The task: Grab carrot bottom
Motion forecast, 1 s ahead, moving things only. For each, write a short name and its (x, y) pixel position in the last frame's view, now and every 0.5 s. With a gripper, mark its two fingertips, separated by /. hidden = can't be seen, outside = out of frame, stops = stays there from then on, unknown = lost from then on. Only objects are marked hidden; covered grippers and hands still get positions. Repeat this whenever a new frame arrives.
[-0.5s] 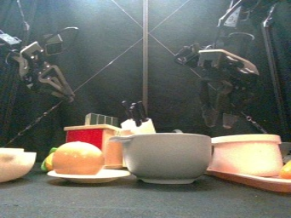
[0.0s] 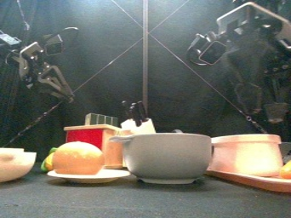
right gripper: (256, 114)/(275, 122) (286, 135)/(289, 142) (289, 171)/(289, 176)

